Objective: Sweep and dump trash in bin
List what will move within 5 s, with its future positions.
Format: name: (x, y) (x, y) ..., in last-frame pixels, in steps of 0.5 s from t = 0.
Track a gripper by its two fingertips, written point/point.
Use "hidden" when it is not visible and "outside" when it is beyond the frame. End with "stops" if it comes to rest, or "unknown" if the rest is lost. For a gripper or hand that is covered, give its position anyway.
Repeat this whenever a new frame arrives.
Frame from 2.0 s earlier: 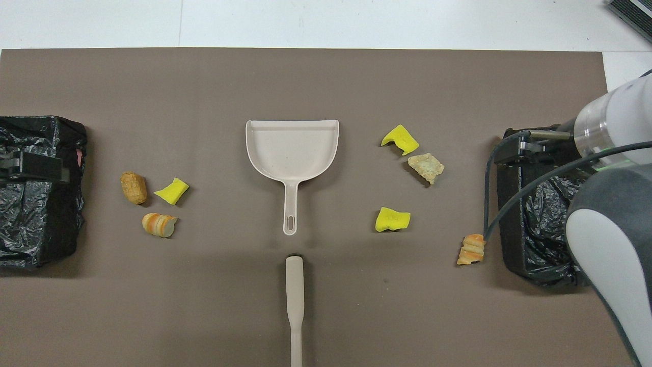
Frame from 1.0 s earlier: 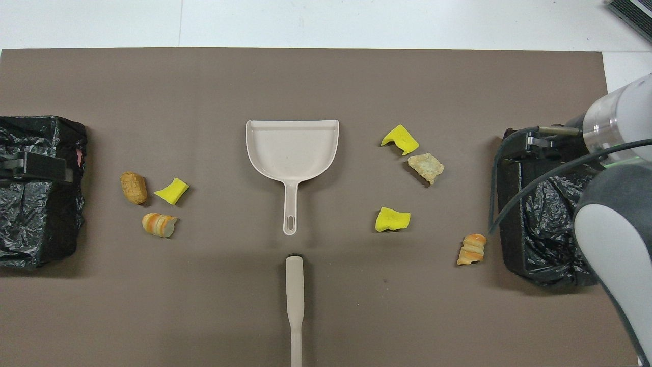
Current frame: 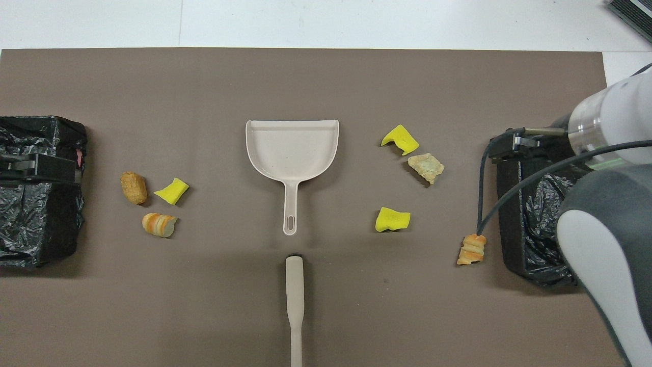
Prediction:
beige dustpan: (292, 161) (292, 161) (292, 161) (292, 161) (292, 161) (292, 161) (292, 154) (293, 139) (302, 135) (321, 146) (329, 157)
robot's left gripper: (74, 177)/(15, 180) (74, 180)/(15, 184) (73, 184)/(15, 187) (73, 184)/(14, 188) (74, 185)/(15, 188) (74, 185)/(15, 189) (74, 186)/(16, 189) (114, 214)/(59, 213) (197, 298)/(147, 293) (275, 341)/(231, 334) (313, 337)/(273, 334)
robot's right gripper: (553, 162)/(496, 155) (434, 173)/(383, 168) (349, 171)/(305, 169) (309, 187)/(270, 185) (312, 190)/(277, 189) (306, 193)/(280, 192) (300, 191)/(288, 191) (317, 164)/(305, 169) (339, 148)/(332, 159) (364, 138)/(362, 151) (365, 141)/(367, 153)

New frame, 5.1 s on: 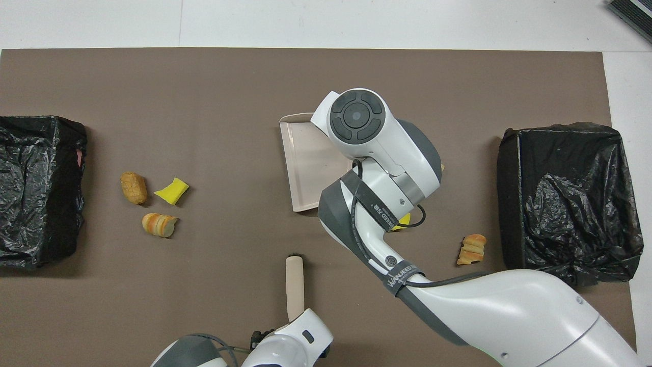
beige dustpan: (330, 159) (326, 167) (318, 173) (308, 180) (305, 181) (304, 182) (303, 182) (292, 184) stops
beige hand brush: (295, 316) (295, 316) (295, 317) (276, 310) (255, 306) (196, 281) (122, 245) (101, 232) (150, 237) (207, 236) (239, 230)
brown oval nugget: (133, 188) (133, 188) (133, 188) (133, 188) (133, 188) (133, 188) (133, 188) (133, 188) (157, 184) (194, 174) (200, 174)
yellow-green sponge piece: (172, 191) (172, 191) (172, 191) (172, 191) (172, 191) (172, 191) (172, 191) (172, 191) (187, 191) (225, 184) (246, 175)
striped croissant piece: (159, 224) (159, 224) (159, 224) (159, 224) (159, 224) (159, 224) (159, 224) (159, 224) (178, 222) (228, 218) (260, 211)
robot's left gripper: (317, 337)/(278, 335) (322, 347)/(283, 346) (305, 349)/(291, 348) (285, 343)/(274, 342) (229, 337)/(216, 336) (147, 294)/(134, 295) (96, 259)/(84, 261) (119, 264)/(108, 268) (162, 266)/(151, 270) (221, 264)/(211, 266) (253, 258)/(243, 261)
robot's right gripper: (364, 142)/(366, 155) (360, 146)/(362, 158) (351, 155)/(354, 167) (345, 162)/(347, 175) (342, 167)/(343, 179) (342, 167)/(343, 180) (337, 169)/(338, 182) (330, 172)/(330, 184) stops

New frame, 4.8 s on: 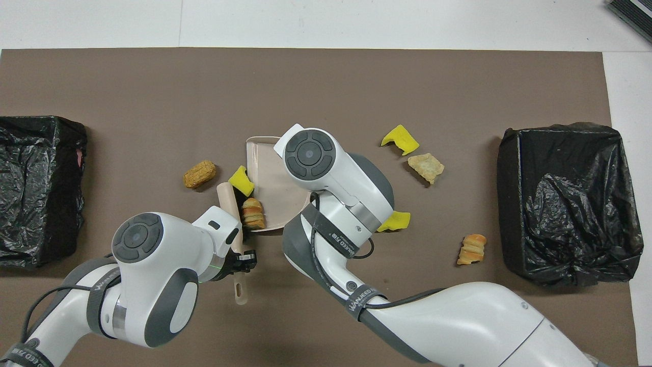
beige hand brush: (234, 239) (249, 213) (224, 206) (161, 189) (184, 205) (227, 218) (234, 219) (244, 237) (244, 263) (237, 279) (217, 276)
brown oval nugget: (200, 174) (200, 174) (200, 174) (200, 174) (217, 176) (255, 185) (263, 188) stops
yellow-green sponge piece: (241, 181) (255, 161) (234, 157) (183, 147) (206, 151) (243, 159) (249, 162) (268, 179) (282, 207) (281, 218) (272, 240)
striped croissant piece: (254, 214) (272, 204) (272, 204) (271, 204) (271, 204) (275, 206) stops
robot's left gripper: (245, 266)/(235, 269) (263, 243)/(254, 246) (212, 240)/(201, 241) (158, 220)/(147, 221) (172, 238)/(162, 237) (228, 258)/(218, 256) (227, 255)/(216, 253) (231, 273)/(221, 270) (230, 306)/(221, 302) (212, 329)/(203, 325) (193, 283)/(183, 281)

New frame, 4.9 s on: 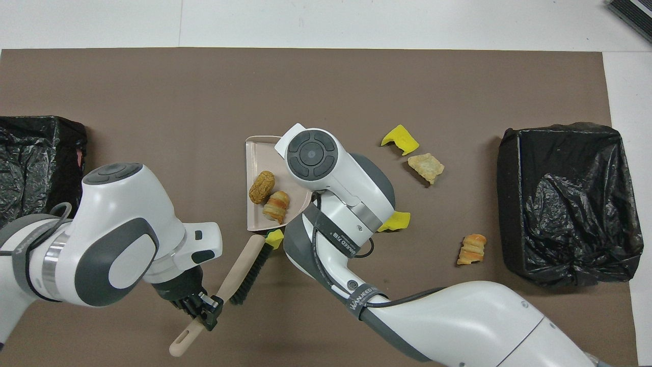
beige dustpan: (288, 185) (288, 185) (288, 185) (288, 185) (288, 182) (291, 179) (320, 175) (335, 186) (335, 194) (336, 194) (343, 185)
beige hand brush: (225, 290) (190, 231) (195, 258) (208, 286) (228, 312) (237, 319) (243, 313) (254, 294) (279, 263) (295, 238) (293, 235)
brown oval nugget: (262, 187) (262, 187) (262, 187) (262, 187) (263, 185) (266, 183) (295, 181) (312, 194) (315, 201) (330, 192) (345, 180)
yellow-green sponge piece: (273, 240) (267, 240) (267, 240) (267, 240) (266, 238) (267, 235) (267, 234) (269, 232) (289, 219) (307, 202) (317, 190)
striped croissant piece: (276, 207) (276, 207) (276, 207) (276, 207) (277, 206) (281, 202) (312, 198) (329, 209) (331, 216) (338, 215) (345, 209)
robot's left gripper: (200, 295)/(190, 292) (178, 265)/(168, 263) (193, 292)/(181, 293) (220, 323)/(207, 325) (242, 345)/(230, 348) (251, 332)/(239, 337) (263, 325)/(252, 331) (268, 320)/(257, 324) (288, 290)/(278, 293) (313, 269)/(303, 271) (305, 263)/(294, 266)
robot's right gripper: (328, 170)/(328, 183) (328, 170)/(328, 183) (328, 170)/(328, 183) (328, 170)/(328, 183) (329, 169)/(329, 181) (343, 156)/(345, 168) (376, 155)/(379, 167) (374, 168)/(378, 179) (373, 168)/(377, 180) (373, 168)/(377, 180) (379, 163)/(382, 175)

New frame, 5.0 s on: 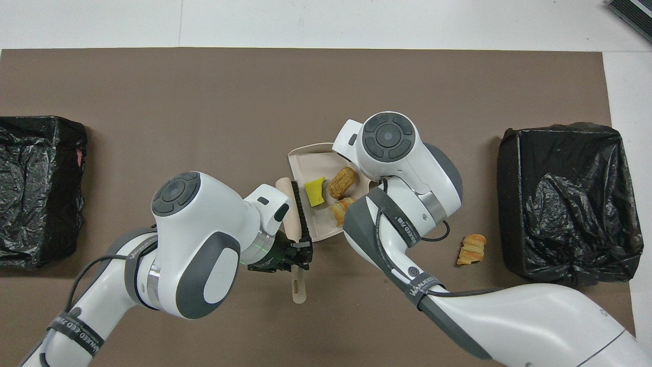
beige dustpan: (341, 187) (380, 160) (465, 148) (563, 162) (601, 177) (609, 178) (619, 178) (611, 168) (525, 123) (433, 99) (378, 98)
beige hand brush: (294, 234) (269, 251) (267, 273) (271, 286) stops
brown oval nugget: (343, 181) (385, 155) (471, 144) (572, 160) (607, 174) (570, 189) (540, 204) (539, 235) hidden (536, 247) (536, 247)
yellow-green sponge piece: (315, 192) (356, 163) (442, 152) (544, 169) (579, 185) (551, 189) (530, 192) (532, 195) hidden hidden (532, 196)
striped croissant piece: (343, 210) (382, 188) (465, 180) (564, 195) (599, 209) (572, 215) (551, 216) (550, 213) hidden (549, 212) (549, 212)
robot's left gripper: (305, 263)/(295, 266) (265, 268)/(254, 270) (283, 306)/(272, 307) (281, 313)/(270, 315) (278, 315)/(267, 317) (287, 311)/(253, 313) (246, 261)/(206, 268) (168, 238)/(124, 243) (111, 216)/(64, 221) (81, 190)/(28, 195) (50, 191)/outside
robot's right gripper: (379, 164)/(382, 176) (410, 141)/(412, 154) (525, 119)/(527, 134) (648, 146)/(651, 161) outside outside outside outside (589, 124)/(580, 140) (446, 131)/(433, 140) (351, 147)/(337, 149)

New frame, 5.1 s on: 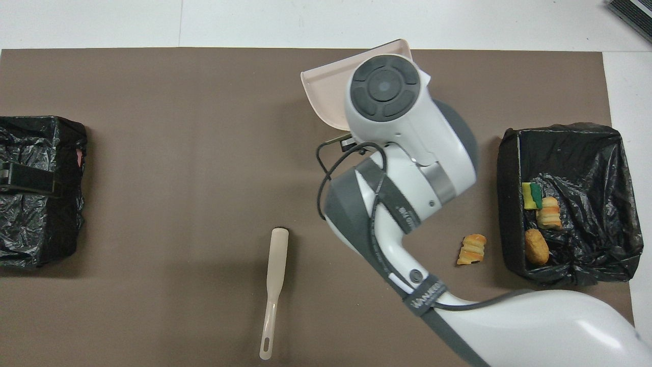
beige dustpan: (368, 99) (321, 117) (297, 128) (285, 136) stops
beige hand brush: (274, 290) (274, 290) (274, 290) (274, 290) hidden (274, 290) (274, 290) (275, 289) (295, 281) (374, 258) (443, 258)
robot's left gripper: (50, 191)/outside (49, 191)/outside (48, 194)/outside (44, 195)/outside (45, 196)/outside (48, 198)/outside (48, 198)/outside (48, 198)/outside (50, 180)/outside (123, 156)/(69, 152) (248, 170)/(205, 163)
robot's right gripper: (335, 151)/(322, 151) (298, 162)/(286, 161) (290, 168)/(276, 167) (285, 169)/(254, 162) (286, 241)/(244, 232) (293, 304)/(255, 297) (289, 324)/(253, 318) (279, 324)/(266, 322) (295, 316)/(284, 314) (398, 289)/(386, 284) (467, 300)/(454, 295)

